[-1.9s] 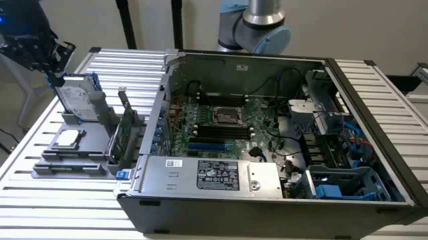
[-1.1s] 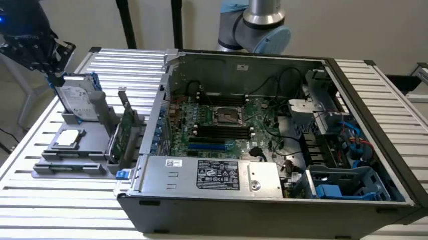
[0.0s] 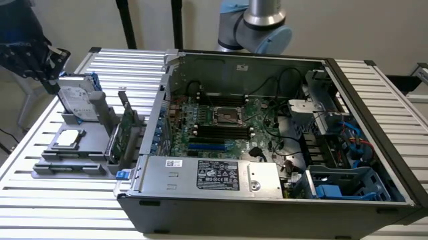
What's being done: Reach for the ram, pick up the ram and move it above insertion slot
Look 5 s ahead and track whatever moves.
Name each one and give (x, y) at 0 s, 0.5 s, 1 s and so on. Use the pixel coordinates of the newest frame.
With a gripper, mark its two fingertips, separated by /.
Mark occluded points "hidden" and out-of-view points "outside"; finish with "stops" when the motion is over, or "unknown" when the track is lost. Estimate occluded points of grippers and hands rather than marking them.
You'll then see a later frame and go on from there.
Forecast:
gripper: (56, 91)/(56, 91) (51, 99)/(51, 99) (46, 107)/(45, 107) (42, 113)/(42, 113) stops

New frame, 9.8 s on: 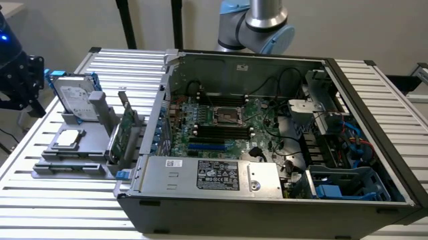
gripper: (40, 116)/(40, 116) (41, 116)/(41, 116) (41, 117)/(40, 117) (40, 117)/(40, 117) (41, 115)/(39, 120) (44, 116)/(37, 127) (45, 120)/(39, 131) (48, 123)/(41, 134) (50, 127)/(44, 137) (52, 130)/(46, 140) (54, 133)/(48, 144)

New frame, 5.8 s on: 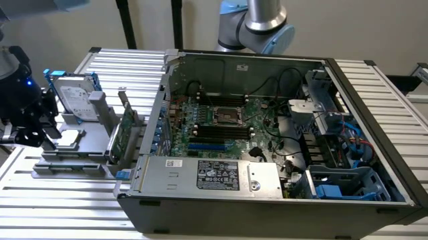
gripper: (56, 139)/(51, 149) (58, 142)/(52, 153) (60, 147)/(54, 157) (62, 151)/(57, 162) (65, 155)/(60, 166) (68, 157)/(63, 168) (69, 159)/(65, 170) (71, 161)/(66, 172) stops

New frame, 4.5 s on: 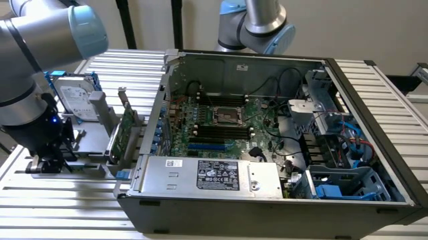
green RAM stick: (68, 167) (68, 167) (68, 167) (68, 167) (68, 167) (68, 167) (68, 167) (68, 166) (67, 165) (66, 163) (64, 157)
gripper: (72, 163)/(68, 173) (73, 163)/(69, 173) (73, 163)/(69, 173) (74, 163)/(69, 174) (72, 167)/(71, 170) (72, 168)/(71, 169) (72, 168)/(71, 169) (72, 168)/(71, 169) (71, 167)/(71, 168) (70, 164)/(69, 166) (66, 160)/(65, 161)

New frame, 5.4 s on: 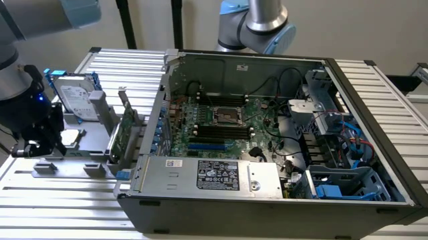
green RAM stick: (62, 153) (61, 148) (60, 142) (61, 136) (64, 128) (71, 121) (79, 114) (90, 109) (103, 106) (117, 105) (130, 104)
gripper: (63, 155)/(62, 157) (60, 150)/(59, 151) (60, 144)/(59, 145) (65, 137)/(64, 139) (70, 130)/(70, 132) (77, 123)/(77, 124) (86, 114)/(86, 116) (98, 108)/(98, 109) (112, 105)/(112, 106) (127, 103)/(126, 105) (141, 103)/(141, 105)

